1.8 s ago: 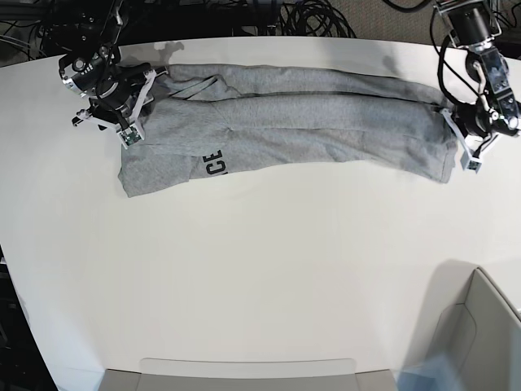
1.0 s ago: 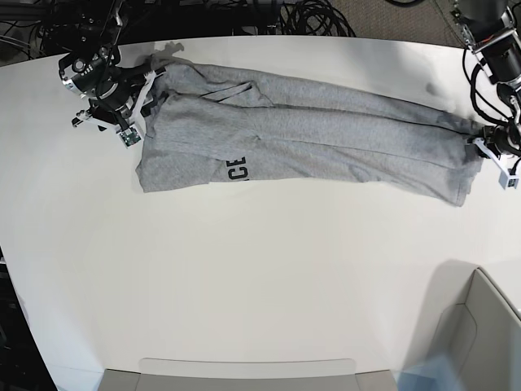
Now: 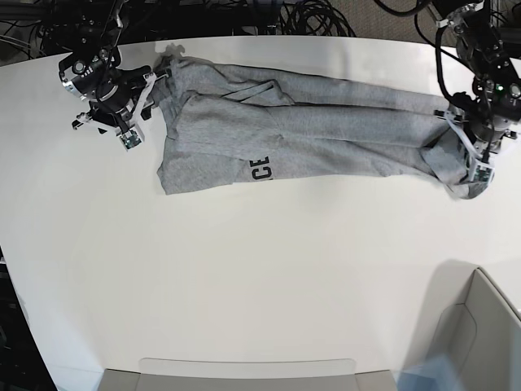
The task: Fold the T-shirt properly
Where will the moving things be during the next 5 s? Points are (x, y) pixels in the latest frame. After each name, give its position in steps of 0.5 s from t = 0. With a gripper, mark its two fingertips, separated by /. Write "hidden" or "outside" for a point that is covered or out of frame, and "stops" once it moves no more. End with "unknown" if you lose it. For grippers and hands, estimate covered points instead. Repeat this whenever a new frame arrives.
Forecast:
grey T-shirt with black lettering: (308, 128) (308, 128) (308, 128) (308, 128) (308, 128) (308, 128) (308, 128) (308, 128) (309, 129) (322, 130) (330, 131)
robot's left gripper: (463, 139)/(462, 139) (456, 135)/(455, 135) (436, 145)/(435, 144) (426, 150)/(415, 145) (429, 148)/(417, 140) (428, 150)/(414, 138) (436, 164)/(412, 144) (438, 149)/(414, 132) (457, 159)/(433, 145) (451, 146)/(447, 144) (466, 145)/(462, 144)

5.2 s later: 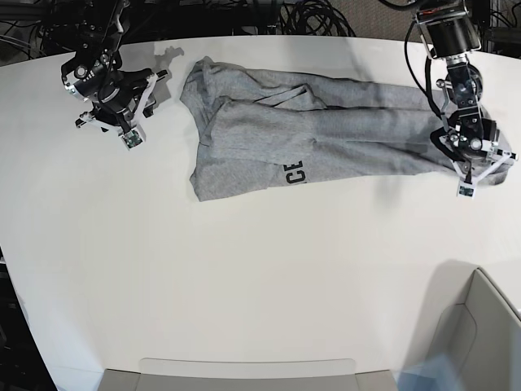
robot's left gripper: (469, 147)/(466, 146) (473, 145)/(470, 143) (473, 144)/(470, 143) (469, 134)/(465, 133) (471, 138)/(467, 137) (474, 143)/(471, 141) (477, 134)/(472, 133) (478, 133)/(472, 131) (478, 133)/(475, 132) (487, 130)/(483, 129) (488, 127)/(479, 125)
robot's right gripper: (144, 115)/(128, 122) (180, 113)/(165, 123) (248, 118)/(235, 133) (248, 117)/(235, 131) (248, 117)/(235, 132) (271, 117)/(259, 131) (271, 112)/(260, 126) (269, 112)/(257, 126) (263, 110)/(252, 124) (254, 111)/(243, 125) (245, 113)/(234, 126)

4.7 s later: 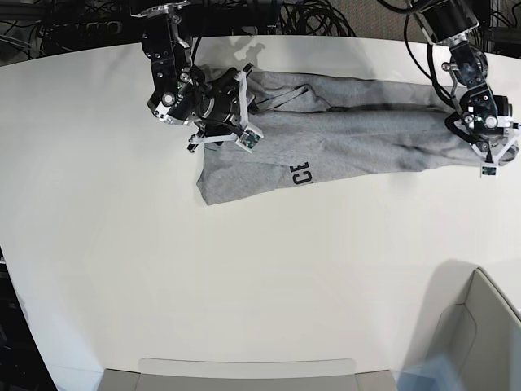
grey T-shirt with black lettering: (337, 131) (336, 132) (334, 133) (324, 135) (318, 137) (315, 138) (310, 141) (302, 142) (295, 143) stops
robot's left gripper: (485, 126)/(482, 125) (489, 126)/(480, 124) (496, 135)/(493, 134) (492, 128)/(489, 126) (487, 121)/(483, 120) (436, 115)/(433, 113) (398, 103)/(396, 101) (363, 104)/(360, 102) (313, 106)/(310, 103) (326, 94)/(315, 83) (289, 99)/(285, 94)
robot's right gripper: (247, 114)/(235, 127) (245, 112)/(234, 125) (244, 113)/(233, 126) (217, 126)/(203, 136) stops

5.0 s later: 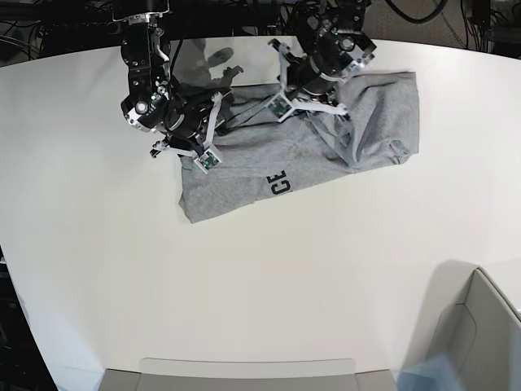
robot's left gripper: (289, 99)/(285, 94) (292, 135)/(292, 135) (381, 141)/(381, 140) (352, 149)/(352, 149) (364, 166)/(363, 166) (411, 127)/(411, 127) (385, 135)/(384, 135) (382, 138)/(381, 138) (381, 133)/(380, 133) stops
robot's right gripper: (216, 128)/(202, 138) (217, 130)/(203, 139) (217, 130)/(203, 139) (217, 130)/(203, 139) (215, 130)/(201, 139) (211, 148)/(195, 158) (212, 158)/(196, 168) (211, 154)/(189, 165) (204, 155)/(186, 162) (171, 157)/(153, 158) (182, 151)/(165, 150)

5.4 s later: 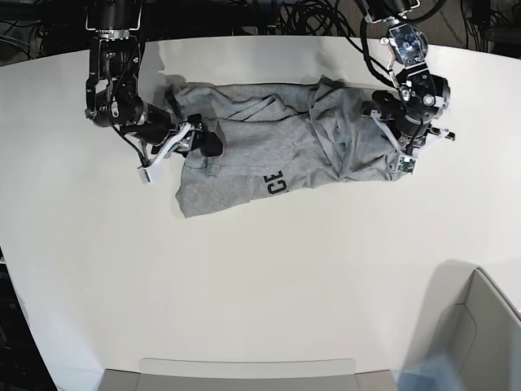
grey T-shirt with black lettering: (287, 143) (287, 141) (246, 159) (212, 174) (247, 172) (253, 172) (253, 170) (255, 168) (256, 166) (259, 169) (270, 180)
robot's left gripper: (381, 132)/(380, 132) (383, 128)/(382, 128) (384, 140)/(383, 140) (396, 122)/(395, 122) (394, 117)/(393, 117) (393, 113)/(392, 113) (392, 113)/(391, 113) (391, 114)/(390, 113) stops
robot's right gripper: (212, 150)/(194, 149) (217, 152)/(211, 151) (156, 185)/(154, 184) (126, 206)/(123, 205) (219, 196)/(216, 196) (261, 191)/(257, 191) (310, 159)/(280, 172) (337, 174)/(309, 192) (241, 210)/(241, 210) (219, 169)/(219, 169) (277, 207)/(277, 207)

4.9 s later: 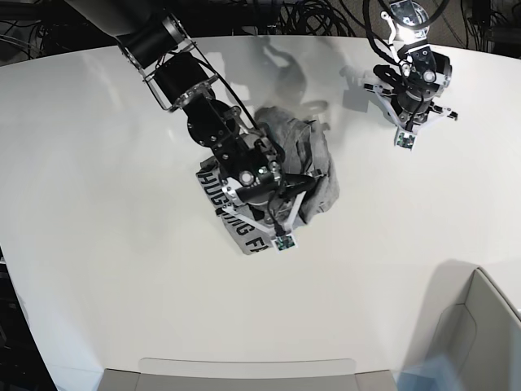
grey T-shirt with black lettering: (269, 180) (273, 180) (275, 180) (277, 180) (284, 177) (290, 173) (295, 171) (308, 176) (362, 187) (374, 188) (388, 192)
robot's left gripper: (389, 116)/(389, 116) (390, 120)/(390, 120) (384, 132)/(384, 132) (286, 143)/(285, 143) (315, 131)/(315, 131) (338, 217)/(337, 216) (309, 185)/(308, 185) (271, 142)/(271, 141) (349, 160)/(348, 160) (335, 196)/(335, 196) (363, 182)/(363, 181)
robot's right gripper: (268, 205)/(268, 205) (289, 241)/(289, 241) (260, 245)/(260, 245) (188, 209)/(187, 209) (217, 187)/(216, 187) (277, 111)/(276, 111) (184, 162)/(184, 162) (164, 123)/(164, 123) (168, 124)/(168, 124) (171, 111)/(171, 111) (171, 104)/(170, 104)

